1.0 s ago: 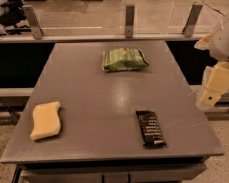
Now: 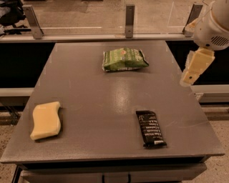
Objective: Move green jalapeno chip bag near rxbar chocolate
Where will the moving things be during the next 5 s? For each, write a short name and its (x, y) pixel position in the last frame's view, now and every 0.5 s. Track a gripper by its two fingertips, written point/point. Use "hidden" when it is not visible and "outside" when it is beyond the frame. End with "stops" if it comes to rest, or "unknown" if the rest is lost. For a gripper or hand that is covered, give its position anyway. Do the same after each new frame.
green jalapeno chip bag: (124, 60) (124, 60) (124, 60) (124, 60) (123, 59) (122, 59) (124, 59) (129, 61) (137, 67) (142, 79) (143, 85)
robot gripper with cream fingers: (186, 29)/(184, 85) (173, 29)/(169, 79) (160, 29)/(154, 74) (149, 31)/(141, 69) (140, 40)/(135, 66) (131, 49)/(128, 62) (130, 50)/(129, 59) (136, 50)/(135, 59) (146, 54)/(145, 64) (150, 66)/(151, 77) (151, 71)/(152, 82)

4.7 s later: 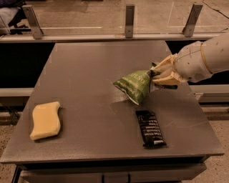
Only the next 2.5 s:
green jalapeno chip bag: (144, 84) (143, 85) (144, 88) (145, 89) stops
robot gripper with cream fingers: (152, 70)/(152, 81) (150, 71)/(152, 82) (151, 63)/(152, 92) (153, 51)/(155, 104) (157, 45)/(161, 103) (182, 36)/(187, 99)

